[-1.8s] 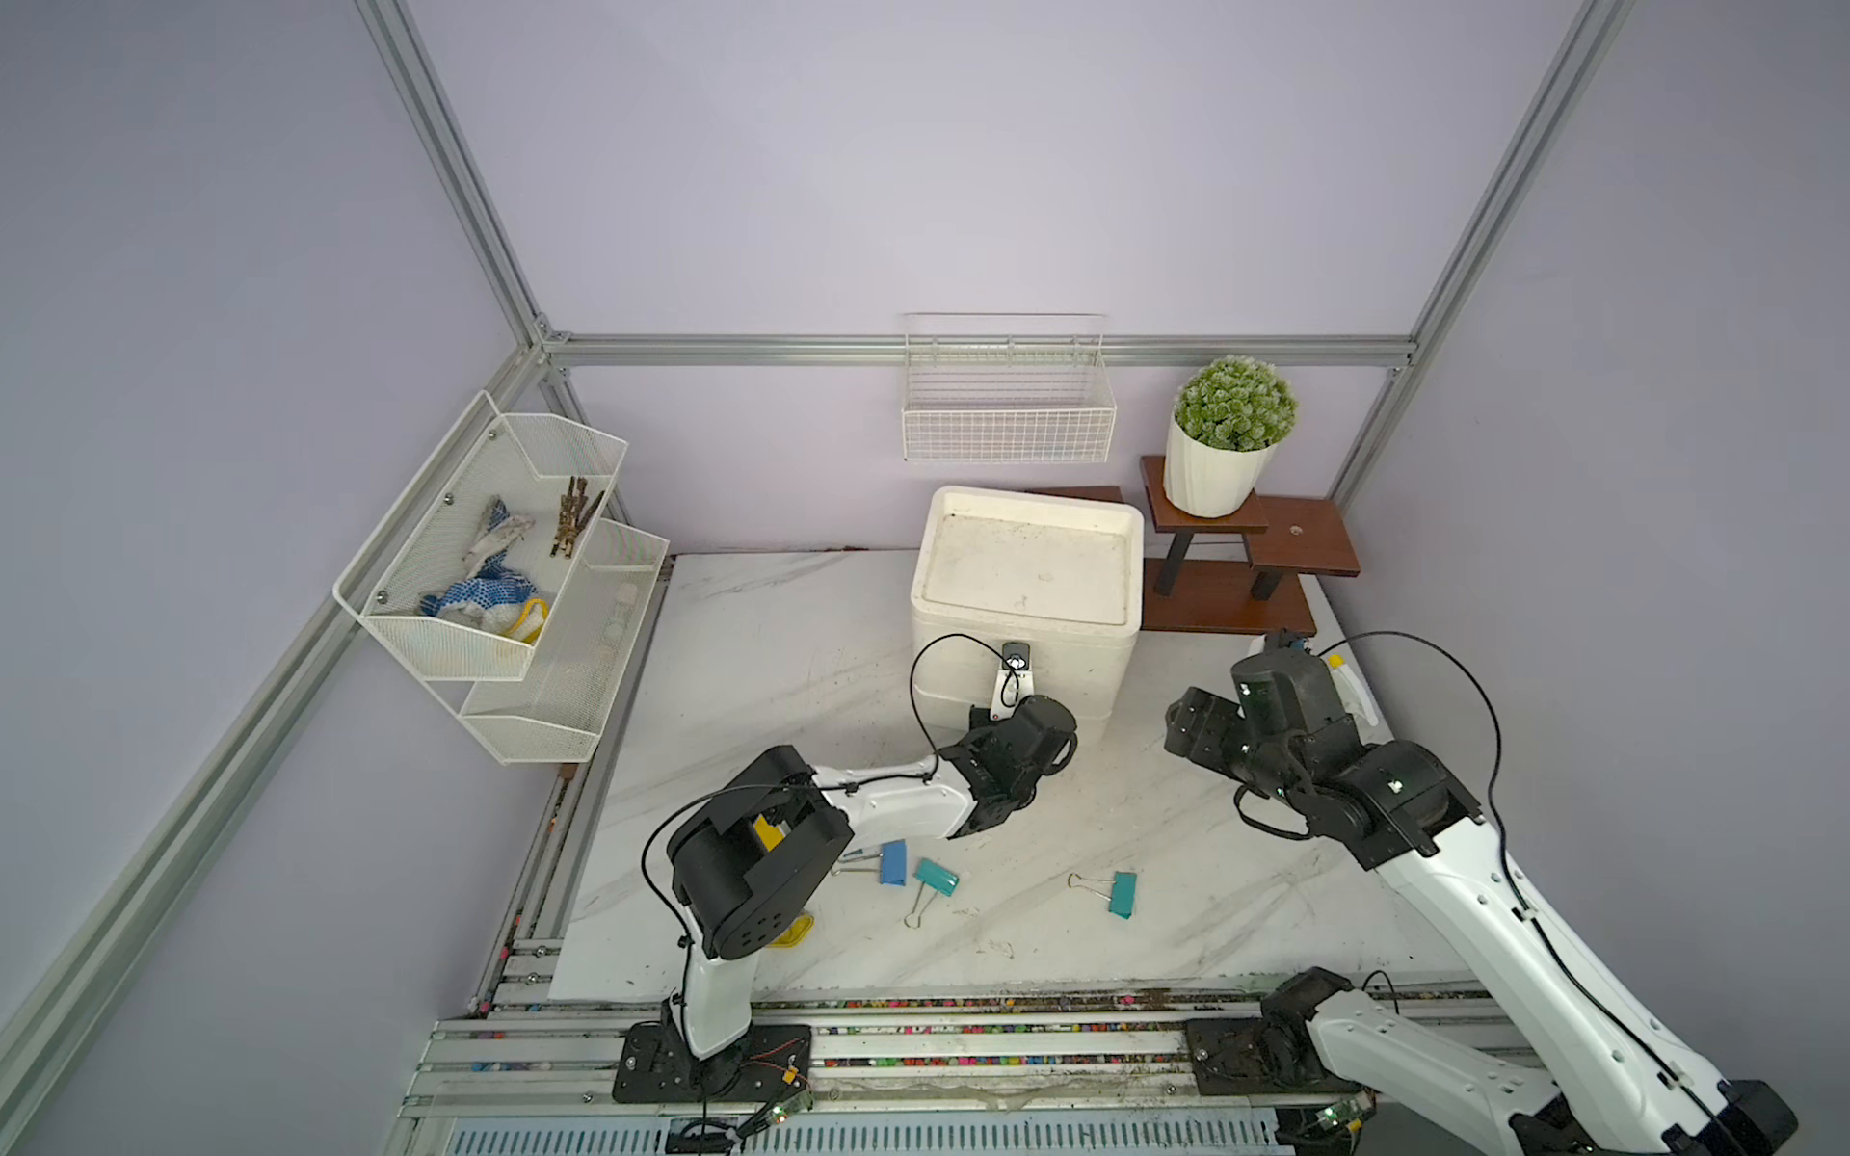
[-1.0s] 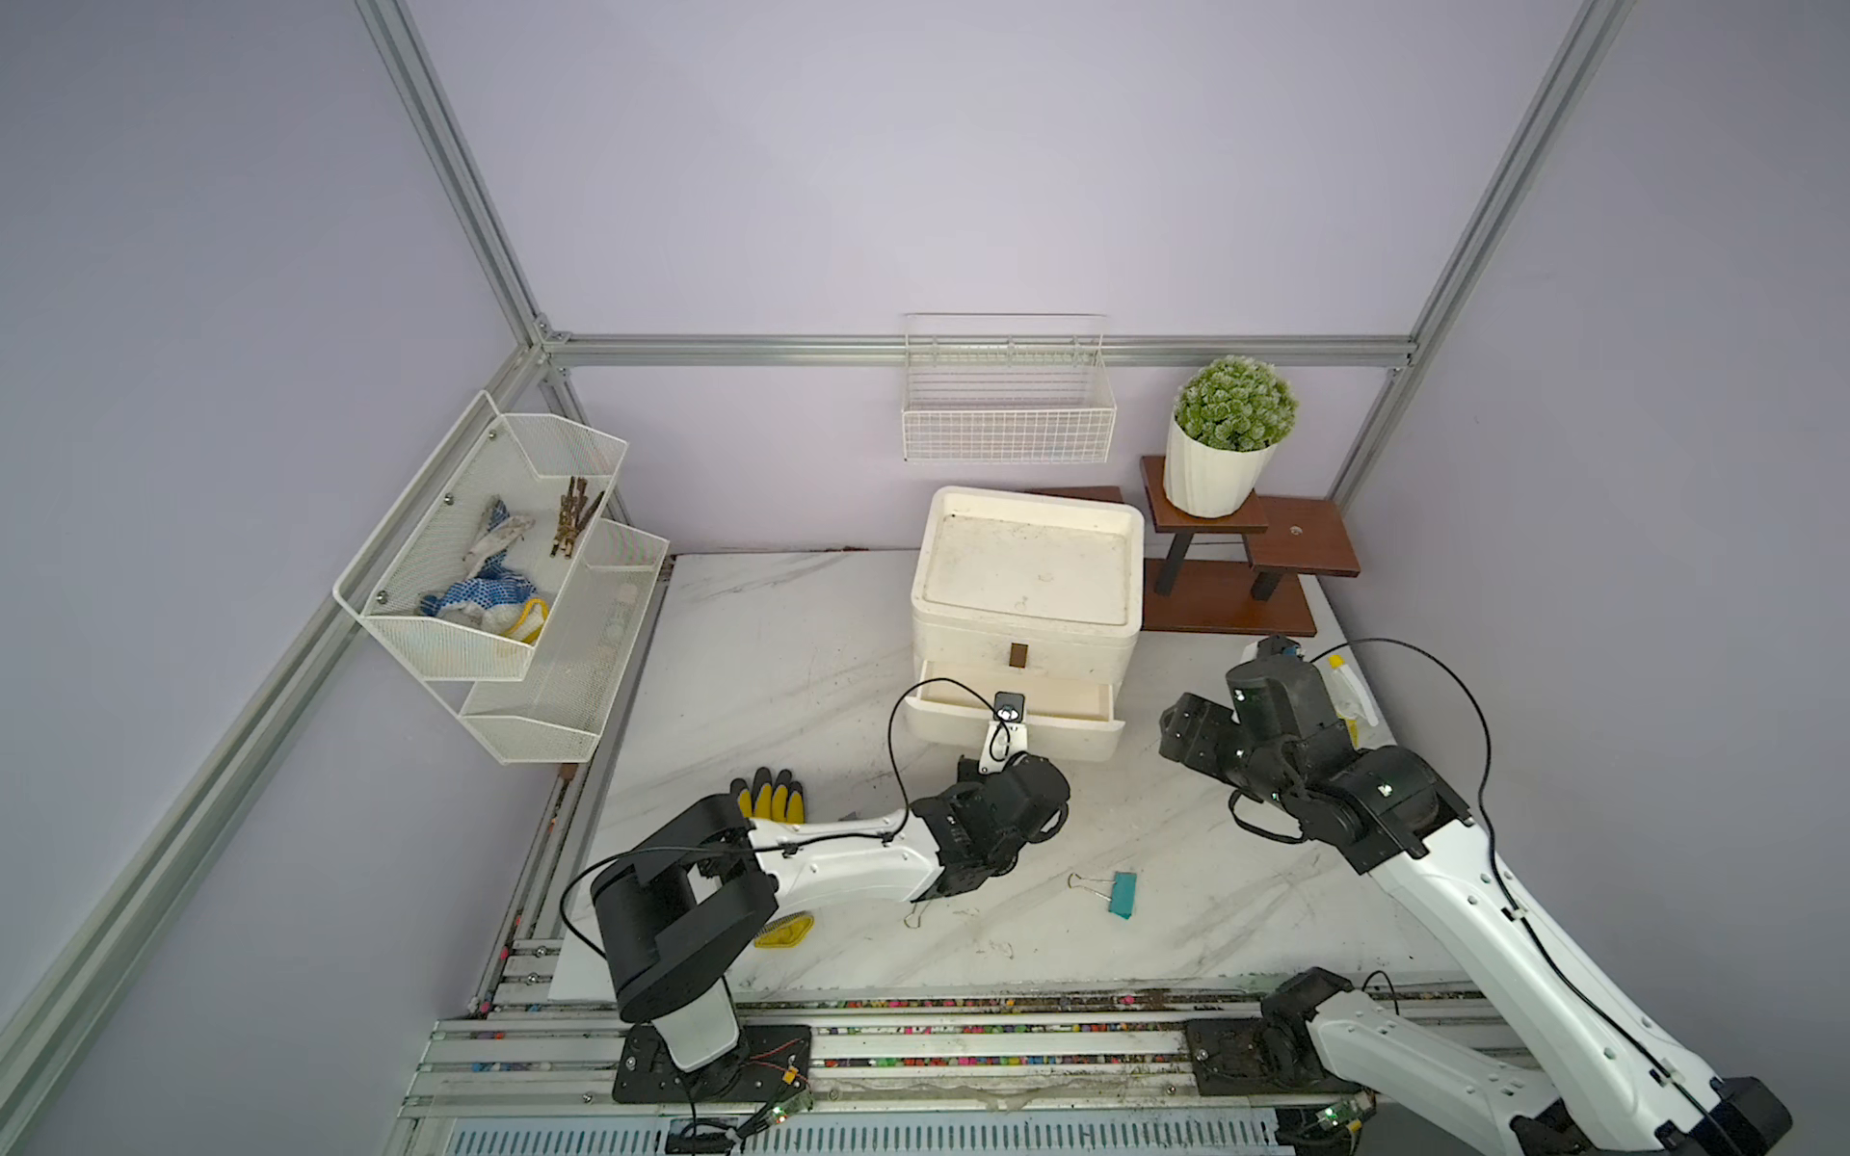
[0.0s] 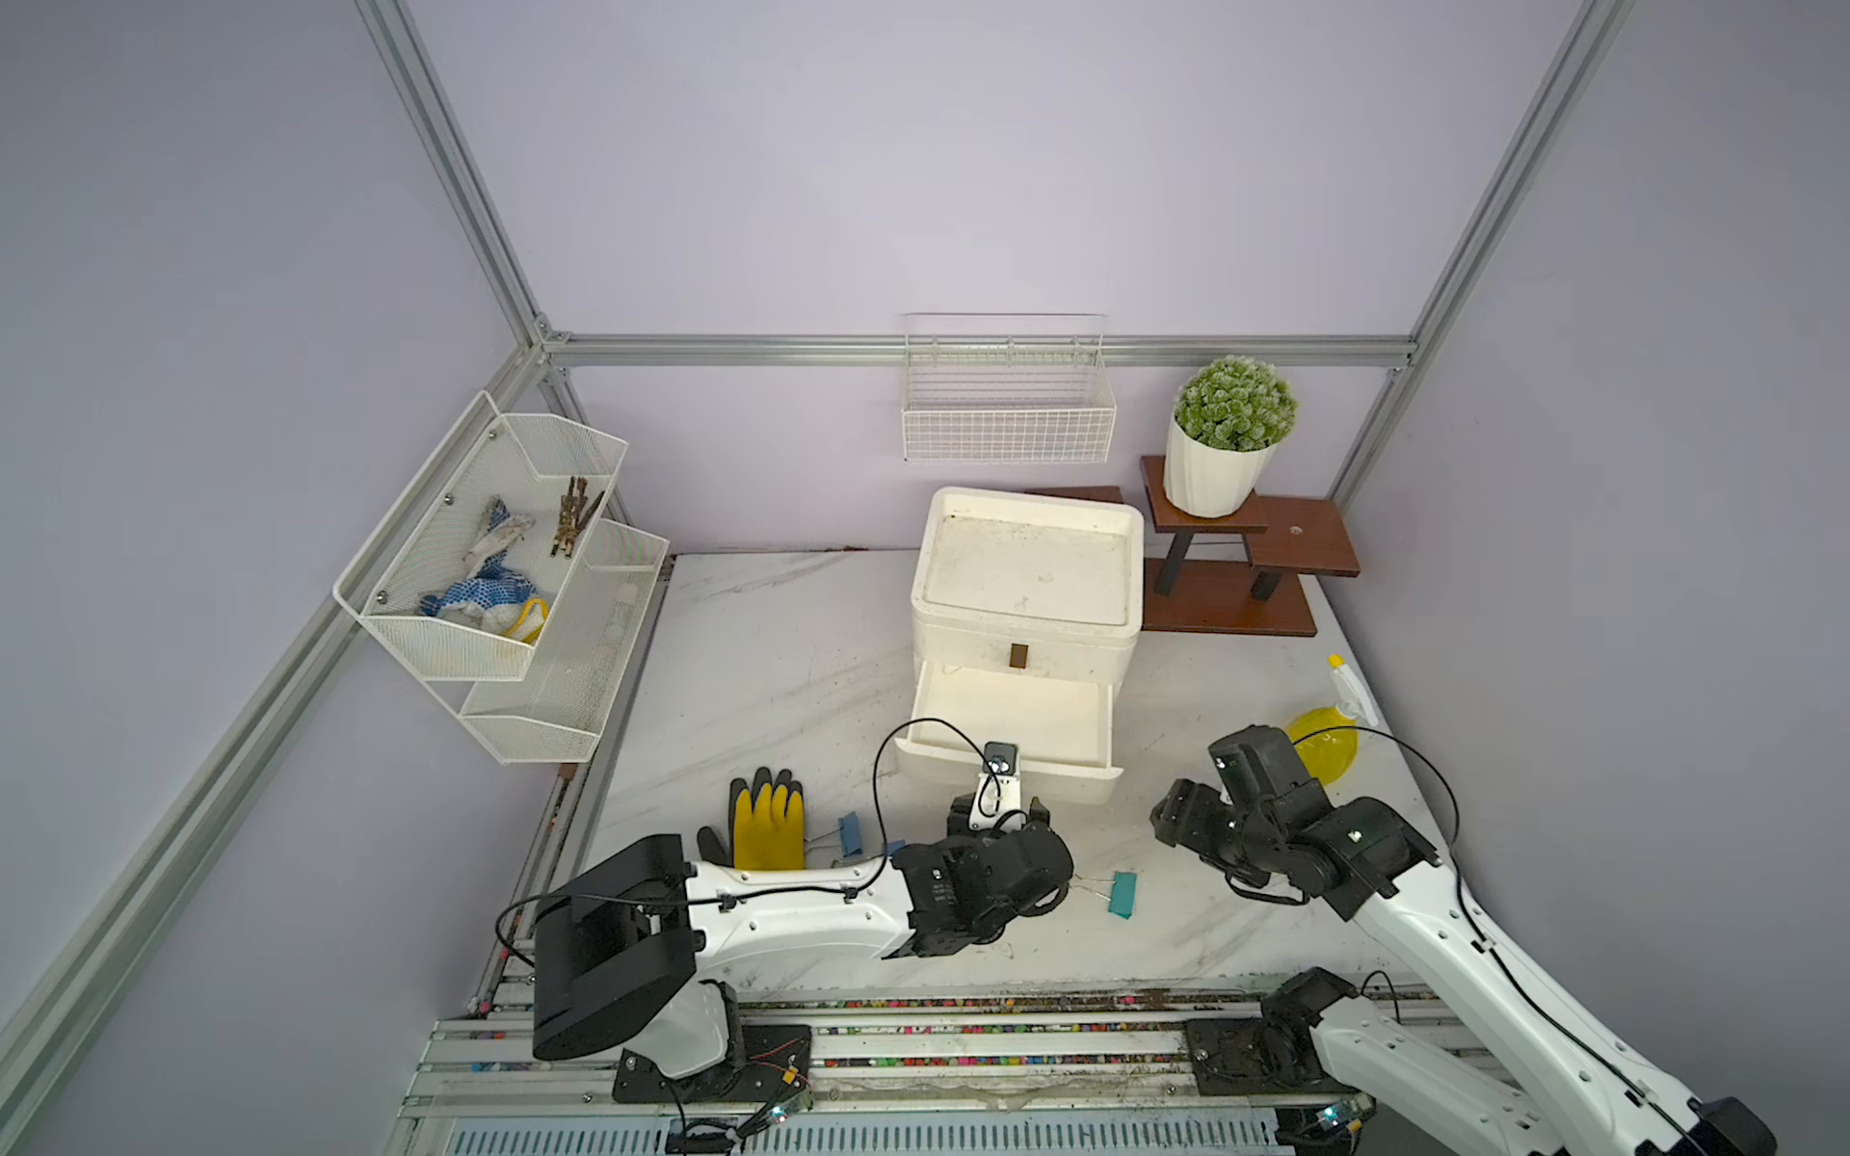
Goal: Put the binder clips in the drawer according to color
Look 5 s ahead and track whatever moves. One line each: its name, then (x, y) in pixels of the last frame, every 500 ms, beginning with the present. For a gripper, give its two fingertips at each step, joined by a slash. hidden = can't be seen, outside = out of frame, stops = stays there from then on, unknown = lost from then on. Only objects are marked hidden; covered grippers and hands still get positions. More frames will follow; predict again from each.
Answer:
robot's left gripper: (988, 794)/(1037, 802) (971, 786)/(1024, 788) (939, 782)/(990, 782) (927, 777)/(976, 776) (922, 777)/(970, 775) (883, 778)/(935, 775) stops
robot's right gripper: (1154, 814)/(1208, 843) (1158, 867)/(1197, 951) (1136, 882)/(1153, 961) (1120, 854)/(1131, 932) (1106, 863)/(1116, 926) (1113, 869)/(1117, 901) (1117, 820)/(1140, 878) (1095, 845)/(1149, 906) (1086, 849)/(1142, 907) (1098, 866)/(1142, 911) (1104, 869)/(1148, 910)

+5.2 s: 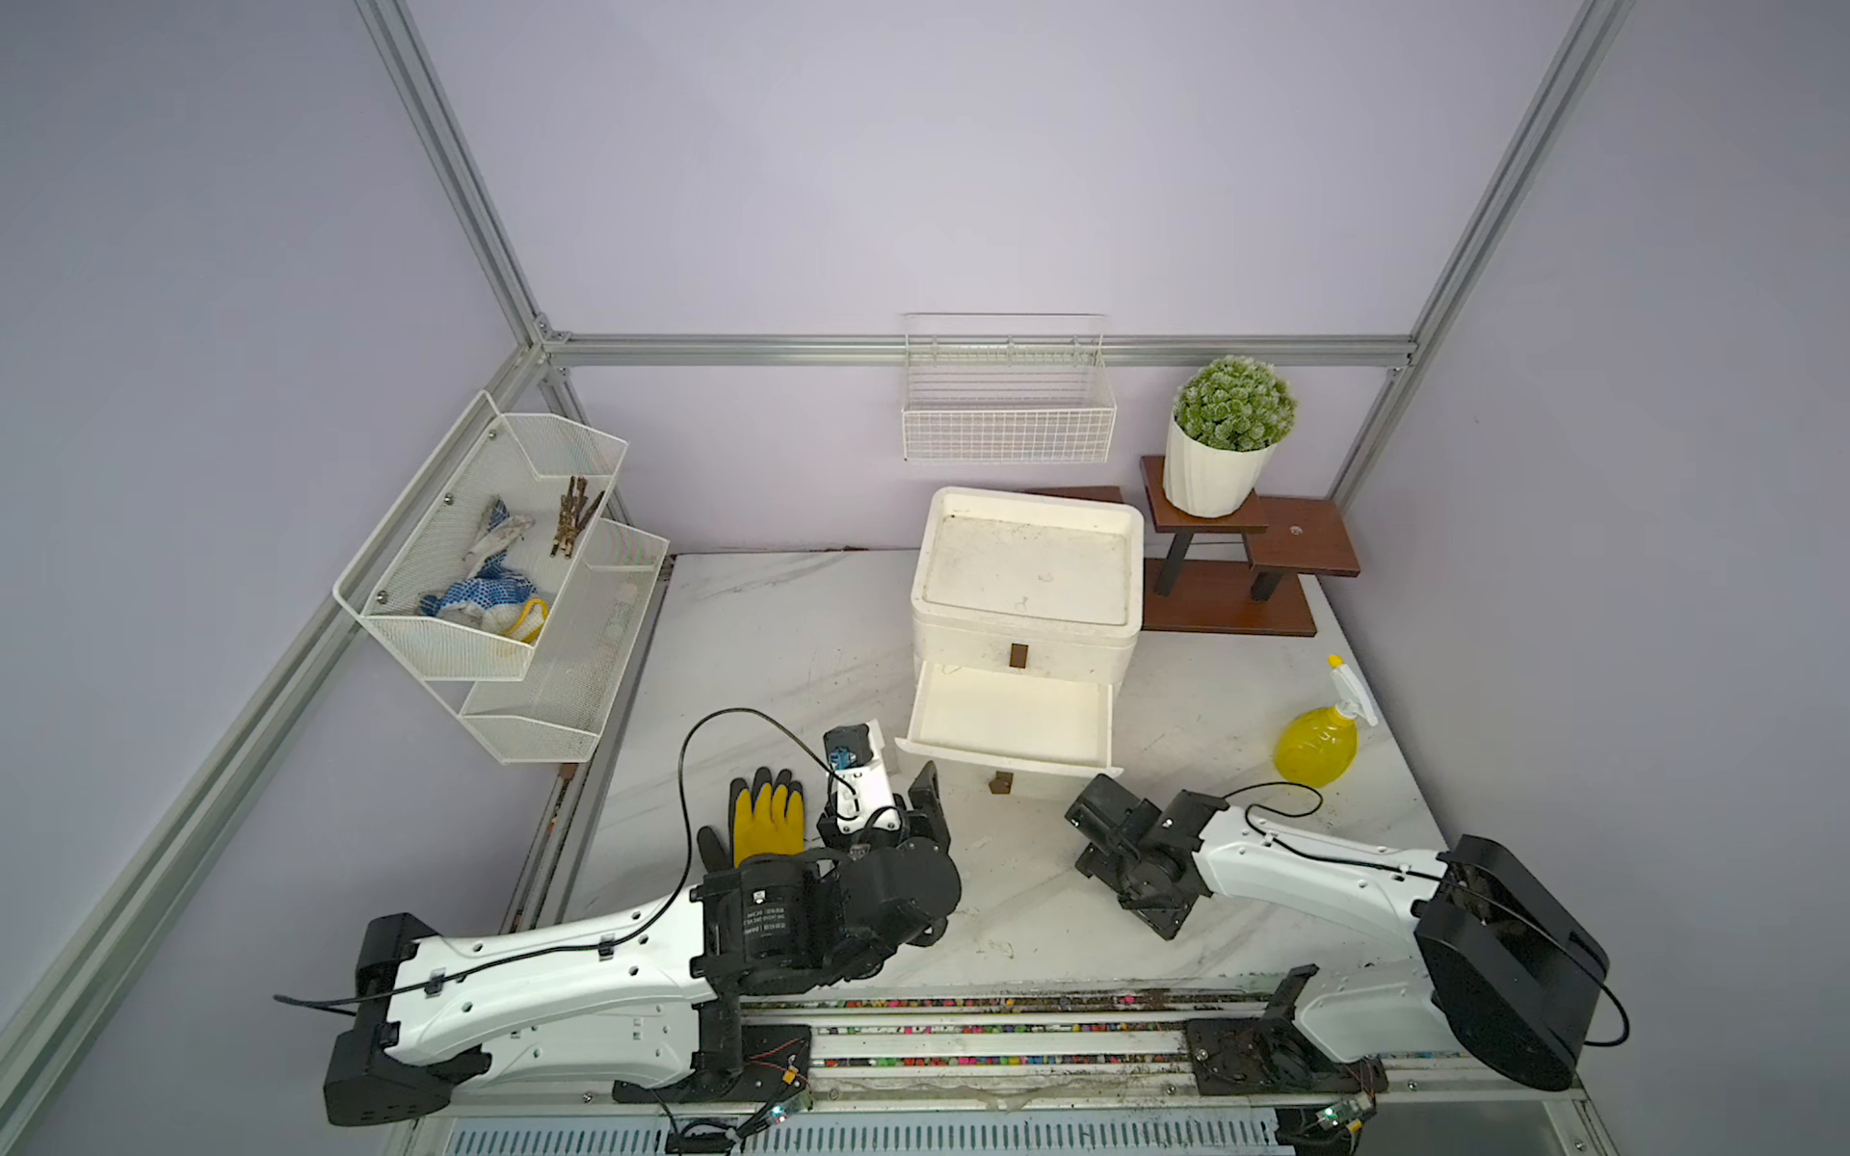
robot's left gripper: (886, 771)/(935, 768) (889, 770)/(939, 767) (890, 771)/(941, 768) (751, 788)/(808, 766) (814, 813)/(869, 795) (832, 808)/(884, 793) (826, 798)/(879, 782) (747, 789)/(804, 765) (740, 782)/(794, 757) stops
robot's right gripper: (1099, 866)/(1155, 910) (1102, 878)/(1158, 901) (1114, 879)/(1153, 893) (1112, 755)/(1153, 771) (1022, 739)/(1063, 745) (1020, 740)/(1060, 744) (1010, 723)/(1072, 730) (898, 872)/(960, 889) (923, 868)/(984, 916) (911, 848)/(968, 893) (917, 856)/(967, 889)

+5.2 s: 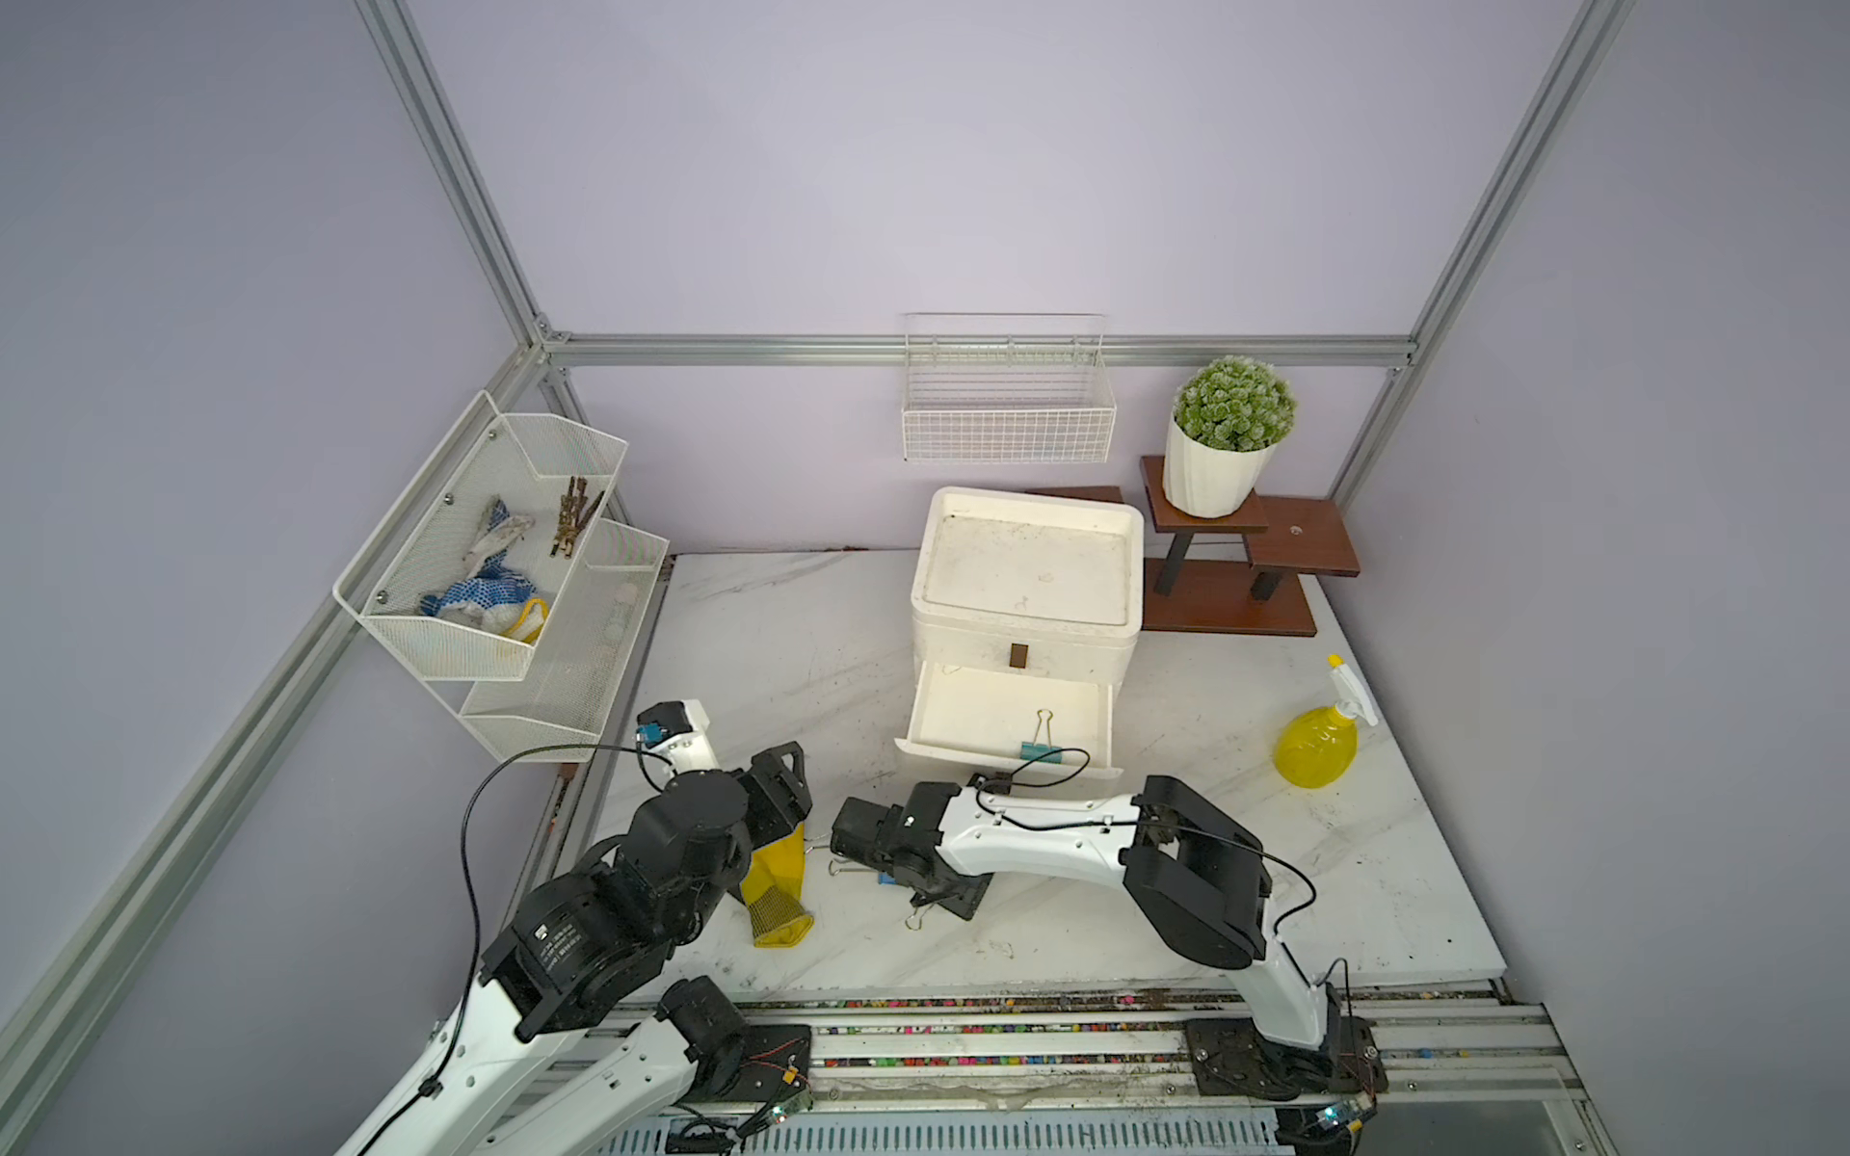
white drawer with brown handle: (1012, 725) (1012, 725) (1012, 725) (1012, 725) (1012, 725) (1012, 725) (1012, 725) (1012, 715) (1015, 686) (1017, 660) (1017, 653)
teal binder clip: (931, 887) (939, 896) hidden hidden hidden hidden (1032, 725) (1035, 717) hidden hidden hidden
robot's left gripper: (749, 773)/(802, 748) (754, 769)/(807, 745) (761, 775)/(813, 751) (822, 789)/(870, 771) (897, 825)/(944, 814) (942, 839)/(989, 831) (988, 806)/(1028, 805) (1011, 778)/(1031, 779) (1013, 718)/(1033, 719) (1016, 695)/(1057, 696) (1020, 693)/(1055, 693)
robot's right gripper: (925, 863)/(970, 890) (936, 873)/(971, 894) (952, 776)/(992, 801) (1039, 679)/(1079, 697) (1014, 698)/(1052, 711) (1010, 717)/(1065, 731) (1120, 650)/(1182, 678) (1154, 689)/(1215, 716) (1163, 696)/(1223, 725) (1168, 707)/(1227, 737) (1166, 710)/(1225, 740)

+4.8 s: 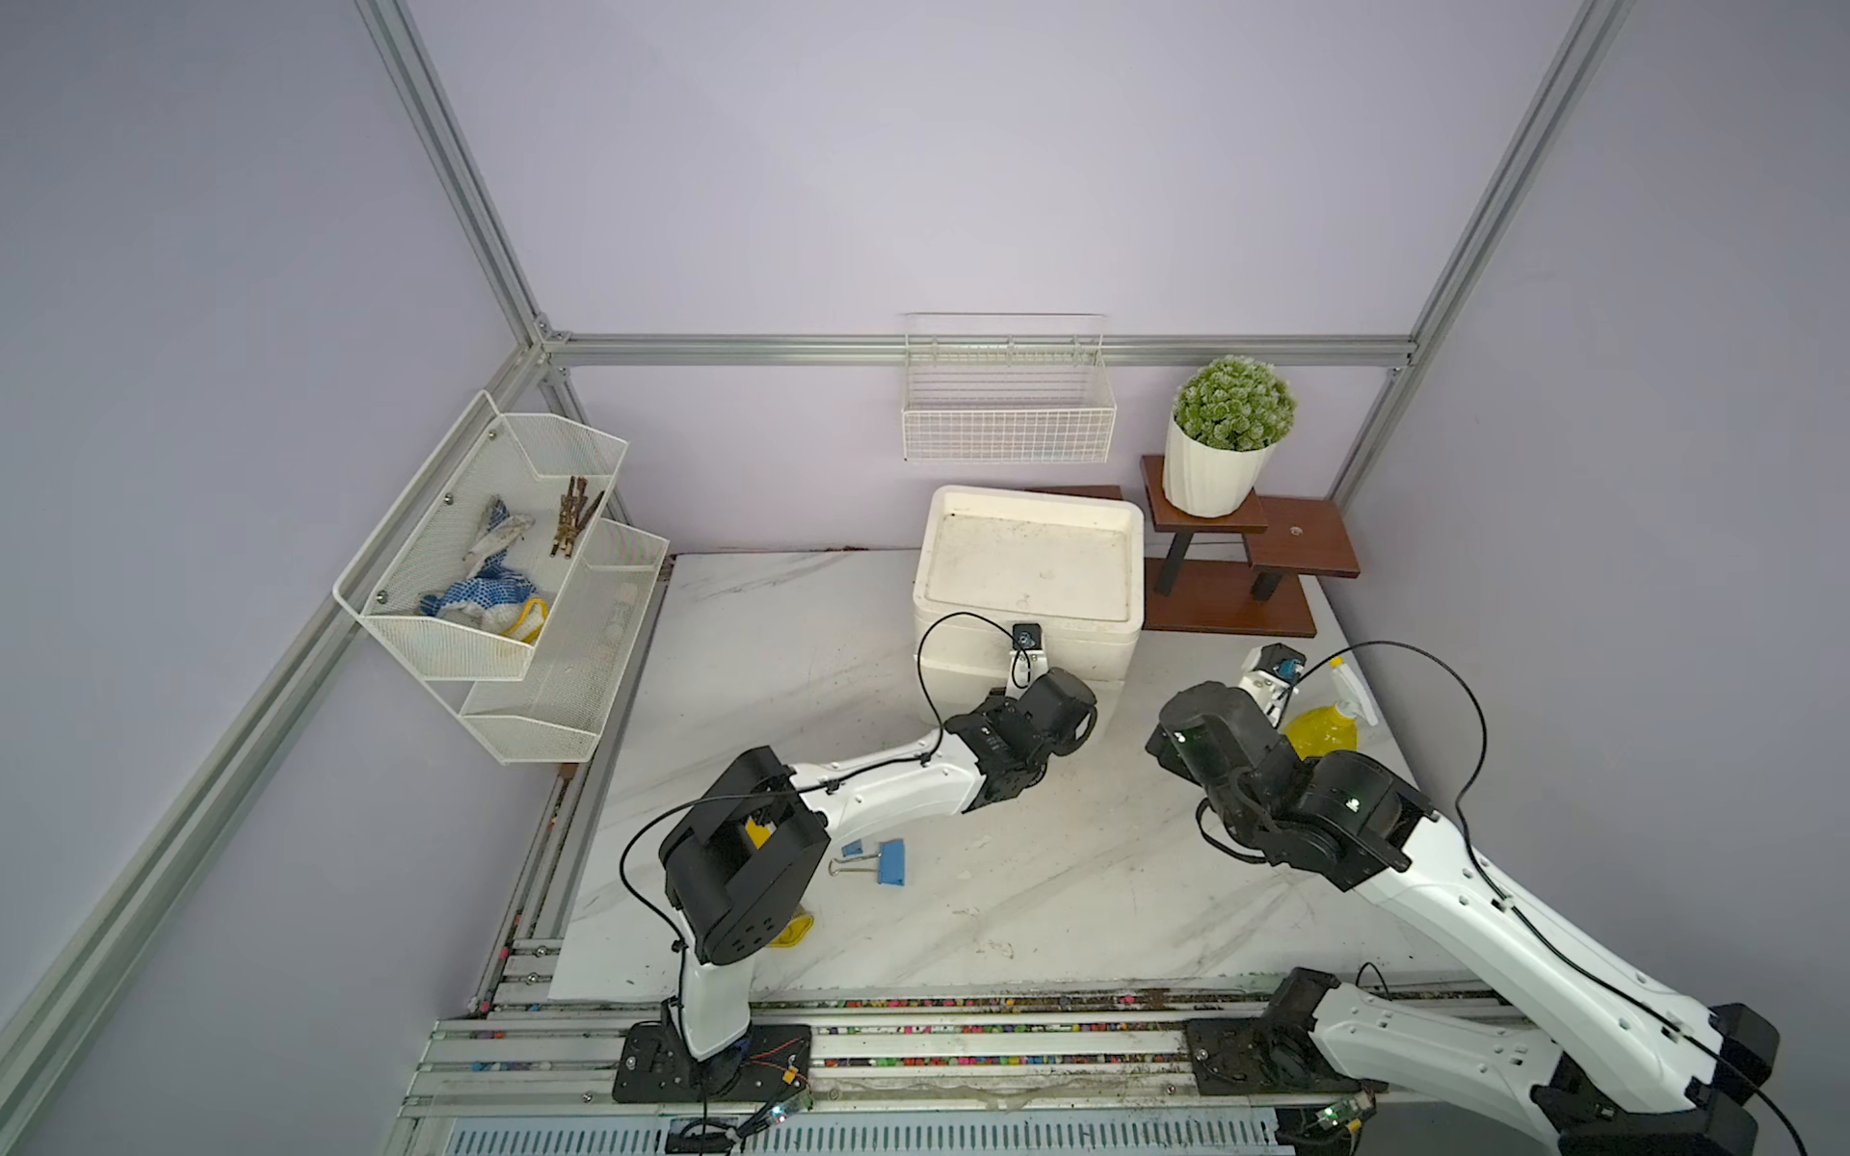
white drawer with brown handle: (1015, 691) (1015, 691) (1015, 691) (1015, 691) (1015, 691) (1015, 691) (1015, 691) (1014, 699) (1011, 725) (1005, 749) (1003, 751)
robot's left gripper: (1018, 692)/(1060, 693) (1019, 693)/(1051, 693) (1014, 686)/(1060, 683) (971, 739)/(1010, 733) (972, 736)/(1012, 729) (985, 723)/(1026, 719) (1008, 720)/(1010, 720) (1006, 734)/(1008, 734) (1002, 778)/(1003, 778) (996, 812)/(999, 812) (947, 808)/(1005, 795)
robot's right gripper: (1167, 708)/(1227, 738) (1164, 715)/(1223, 744) (1162, 719)/(1221, 748) (1159, 725)/(1217, 754) (1161, 723)/(1219, 754) (1167, 732)/(1225, 762) (1166, 732)/(1223, 763) (1166, 733)/(1223, 764) (1160, 736)/(1216, 767) (1159, 734)/(1214, 766) (1132, 737)/(1188, 758)

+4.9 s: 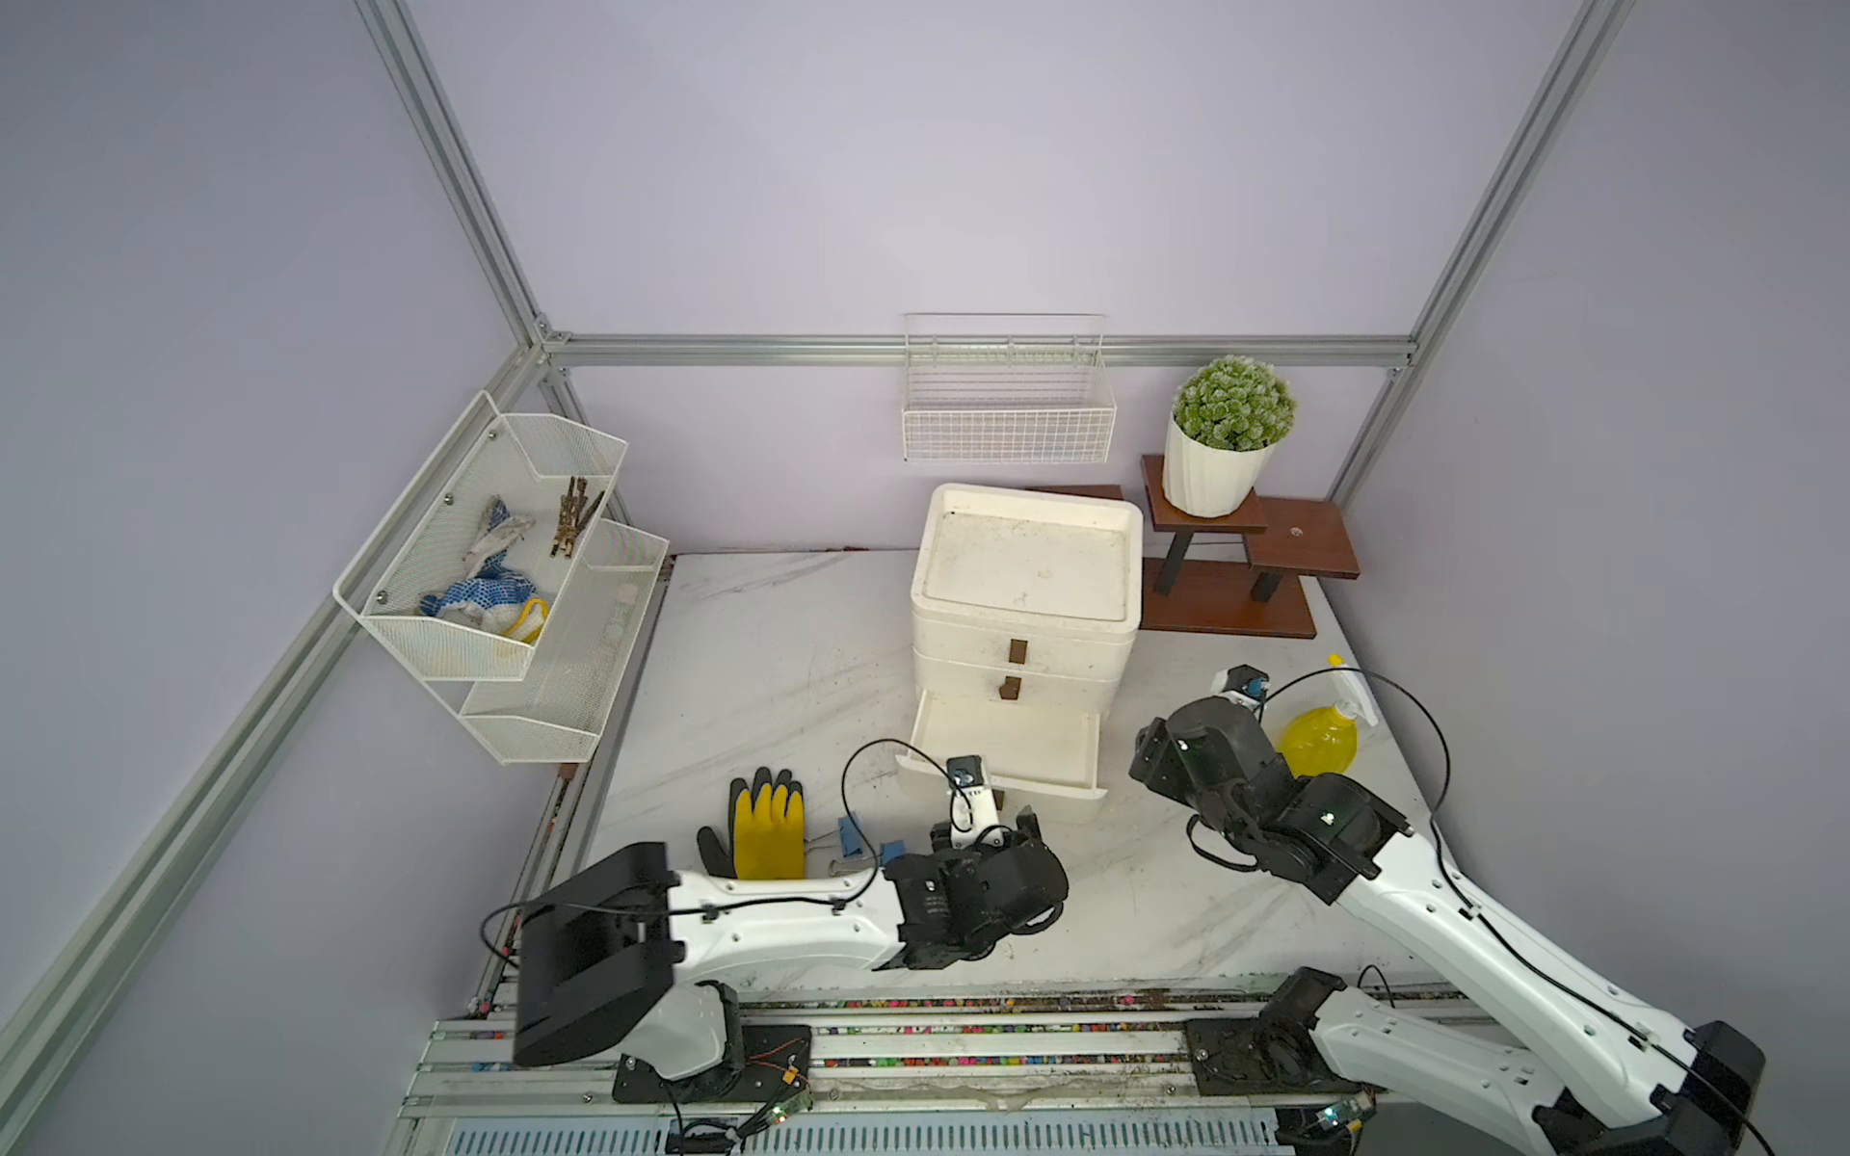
blue binder clip: (882, 864) (882, 864) (882, 864) (879, 864) hidden hidden hidden hidden hidden (991, 757) (991, 757)
robot's left gripper: (973, 816)/(1029, 810) (820, 897)/(876, 832) (882, 909)/(905, 837) (890, 894)/(906, 833) (887, 863)/(897, 827) (928, 756)/(950, 725) (963, 741)/(984, 714) (999, 767)/(1014, 734) (1000, 772)/(1017, 727) (866, 829)/(885, 757) (854, 842)/(860, 778)

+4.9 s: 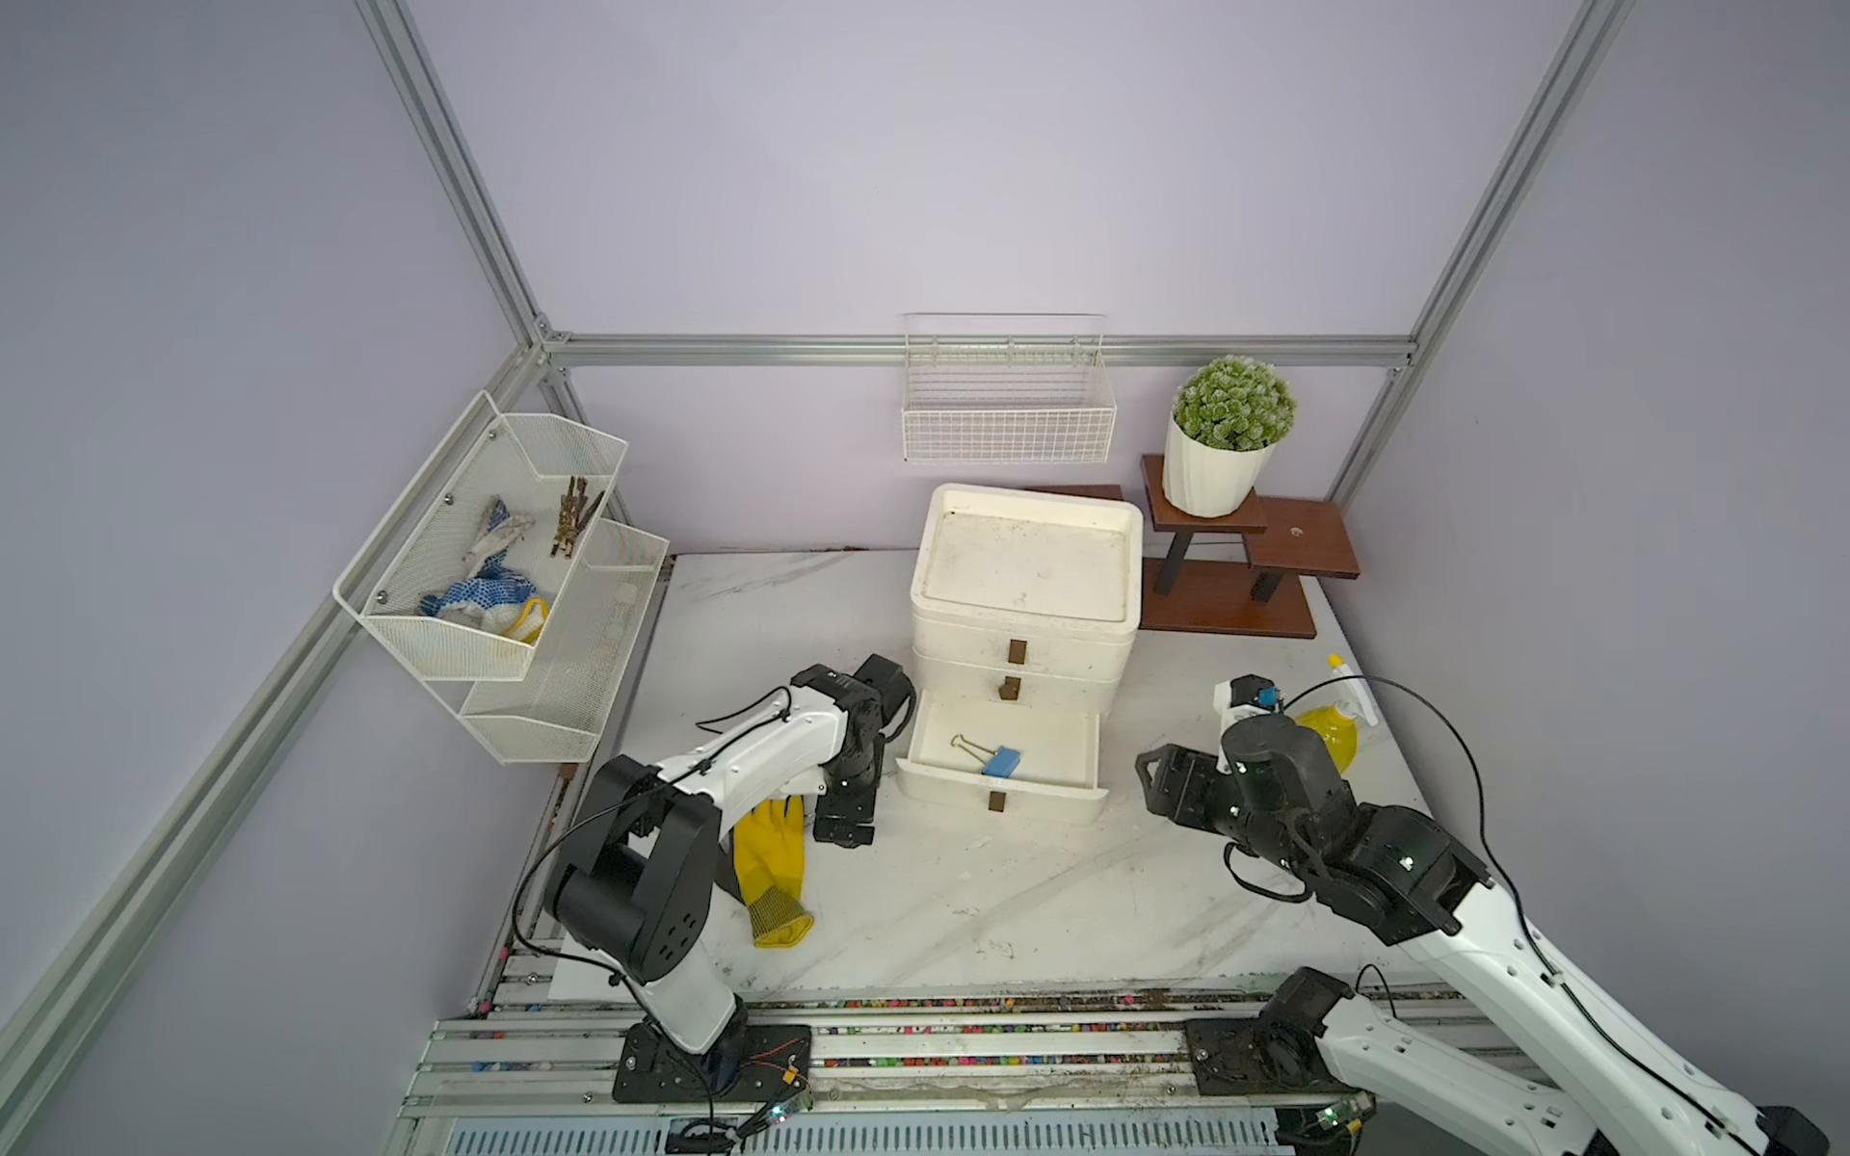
white drawer with brown handle: (1003, 751) (1003, 751) (1003, 751) (1003, 751) (1003, 751) (1003, 751) (1004, 749) (1005, 747) (1009, 737) (1015, 694) (1015, 691)
robot's left gripper: (852, 847)/(860, 781) (852, 840)/(855, 785) (850, 838)/(851, 803) (883, 772)/(888, 737) (962, 721)/(970, 685) (1002, 772)/(1015, 726) (990, 758)/(1013, 712) (975, 847)/(1003, 839) (983, 800)/(1017, 791) (972, 730)/(1006, 713) (974, 729)/(1005, 705)

